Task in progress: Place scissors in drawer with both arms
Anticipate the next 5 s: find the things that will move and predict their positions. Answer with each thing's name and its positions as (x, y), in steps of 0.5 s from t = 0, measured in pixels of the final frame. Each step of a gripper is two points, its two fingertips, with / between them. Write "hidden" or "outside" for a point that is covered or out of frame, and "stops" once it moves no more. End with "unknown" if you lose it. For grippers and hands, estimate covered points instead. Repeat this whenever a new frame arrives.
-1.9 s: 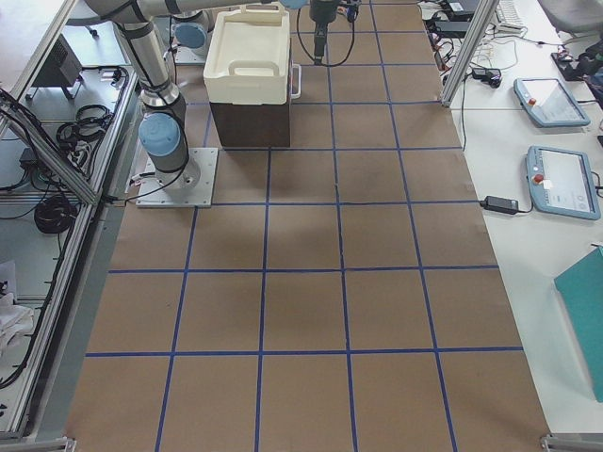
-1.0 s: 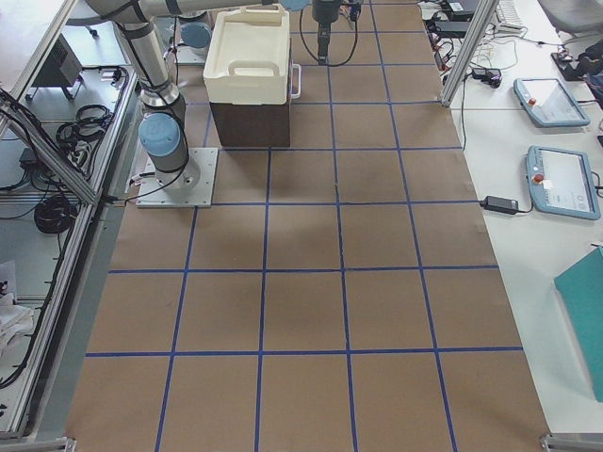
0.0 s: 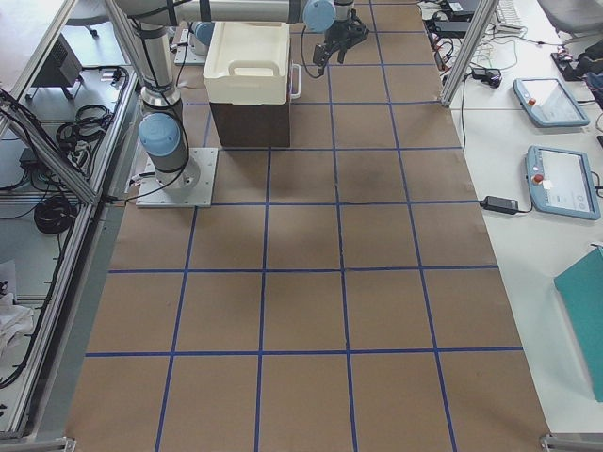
robot's left gripper: outside (369, 2)/(352, 2) (371, 8)/(354, 9) (366, 10)/(350, 12) (362, 10)/(348, 12) (360, 12)/(348, 14) (358, 13)/(350, 14) (356, 12)/(351, 13) (358, 4)/(352, 5) outside outside
robot's right gripper: (340, 64)/(321, 74) (338, 71)/(316, 75) (336, 79)/(313, 78) (331, 81)/(309, 77) (326, 84)/(304, 78) (324, 85)/(302, 79) (322, 86)/(300, 79) (319, 87)/(298, 79) (318, 90)/(298, 82) stops

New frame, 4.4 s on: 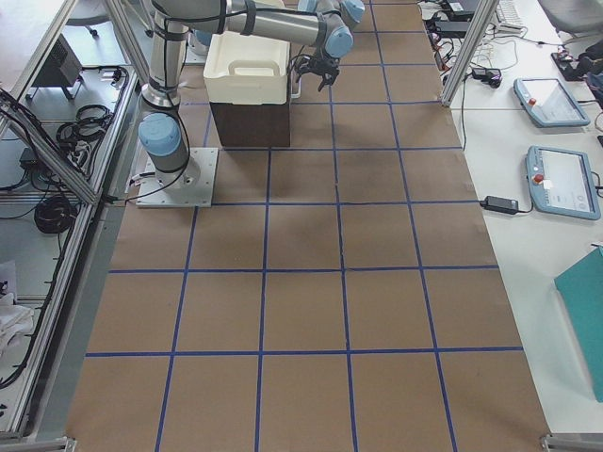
wooden drawer with white handle: (269, 85) (270, 85) (272, 85) (273, 85) (277, 85) (282, 85) (287, 85) (292, 85) (297, 86) (299, 86) (302, 87)
robot's right gripper: (318, 90)/(297, 82) (315, 92)/(295, 84) (318, 91)/(297, 84) (322, 90)/(301, 85) (326, 89)/(305, 85) (331, 88)/(309, 84) (337, 87)/(315, 84) (342, 87)/(321, 84) (347, 86)/(326, 84) (350, 88)/(329, 85) (353, 88)/(332, 86)

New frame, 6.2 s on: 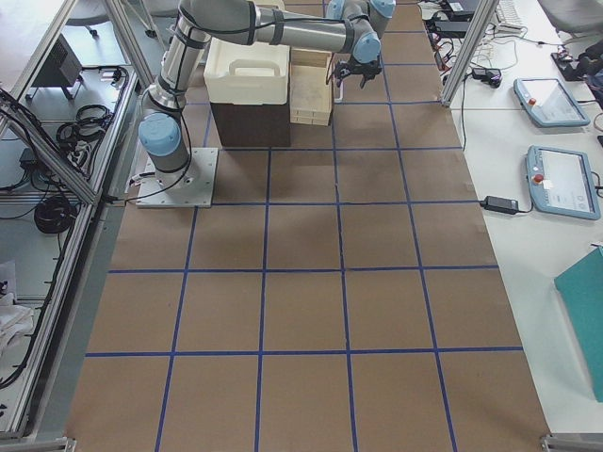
orange-handled scissors: hidden hidden hidden hidden hidden (322, 25) (322, 34) (321, 52) (319, 64) (316, 73) (314, 79)
robot's left gripper: outside outside outside outside outside (336, 16)/(328, 16) (328, 39)/(320, 39) (331, 54)/(323, 54) (328, 67)/(320, 67) (326, 75)/(317, 75) (323, 81)/(315, 81)
robot's right gripper: (361, 87)/(340, 86) (364, 88)/(342, 87) (365, 89)/(343, 88) (365, 82)/(343, 81) (364, 65)/(343, 71) (365, 57)/(349, 69) (357, 51)/(349, 67) (353, 45)/(352, 63) (348, 43)/(347, 61) (347, 41)/(347, 59) (345, 38)/(347, 57)

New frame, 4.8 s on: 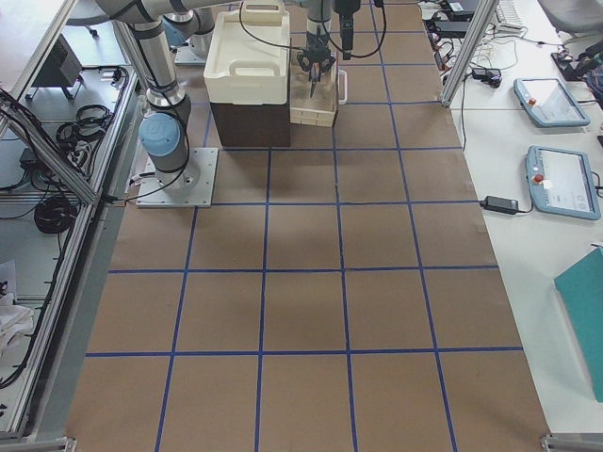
robot's left gripper: (324, 80)/(316, 79) (322, 82)/(315, 82) (322, 83)/(314, 83) (320, 84)/(312, 84) (324, 84)/(308, 84) (330, 79)/(307, 79) (345, 52)/(320, 54) (356, 6)/(333, 14) outside outside outside
robot's right gripper: (346, 40)/(347, 59) (341, 35)/(344, 55) (329, 39)/(333, 59) (324, 44)/(328, 63) (323, 44)/(327, 64) stops

